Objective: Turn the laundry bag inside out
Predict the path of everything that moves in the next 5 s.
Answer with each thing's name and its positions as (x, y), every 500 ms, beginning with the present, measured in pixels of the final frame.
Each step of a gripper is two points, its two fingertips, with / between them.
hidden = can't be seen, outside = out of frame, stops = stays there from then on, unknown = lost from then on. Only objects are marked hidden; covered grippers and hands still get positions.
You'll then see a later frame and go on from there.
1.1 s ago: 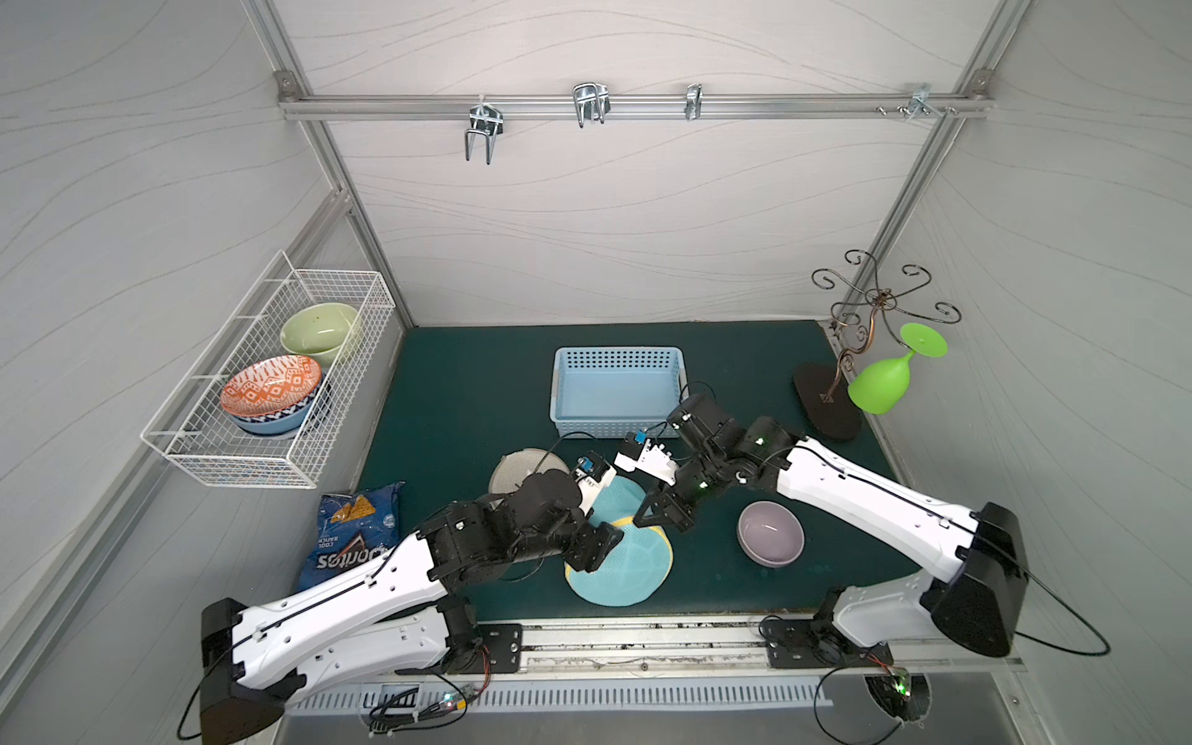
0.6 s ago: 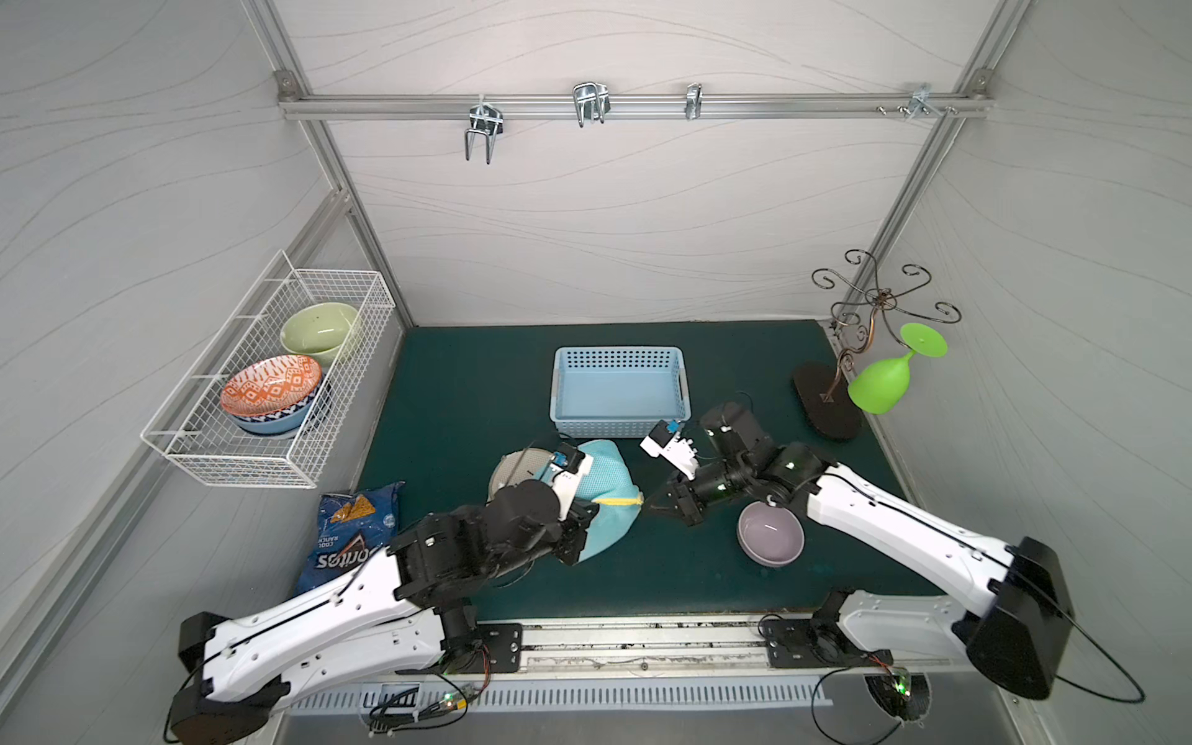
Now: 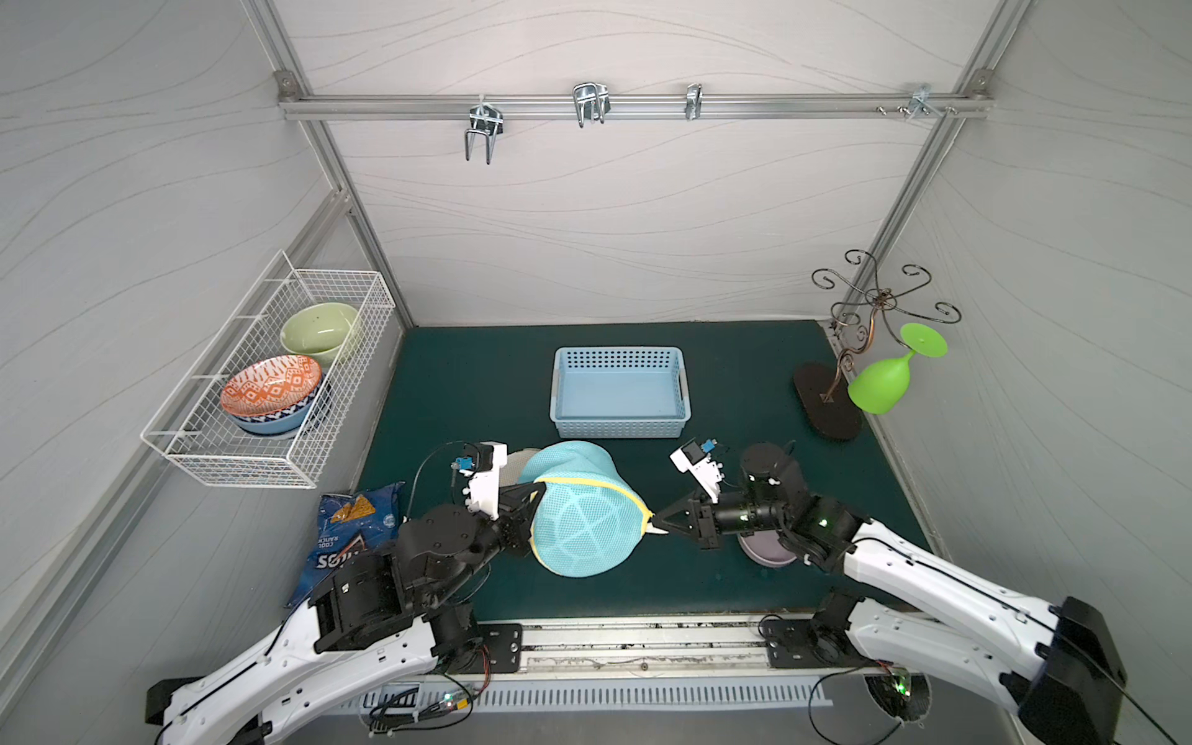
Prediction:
turquoise mesh laundry bag: (585, 510) (608, 510) (621, 508) stops
left gripper: (546, 486)/(540, 482) (571, 480)/(567, 475) (587, 490)/(585, 479) (583, 496)/(580, 467) (526, 486)/(517, 449) (502, 468)/(485, 447) (498, 444)/(471, 438) (501, 430)/(466, 427) stops
right gripper: (652, 520)/(654, 525) (663, 520)/(665, 525) (668, 503)/(673, 511) (689, 471)/(707, 492) (709, 458)/(720, 483) (734, 429)/(737, 456) (750, 418)/(752, 446) (772, 421)/(768, 443) (770, 427)/(766, 448) (755, 421)/(754, 443) (752, 421)/(752, 443)

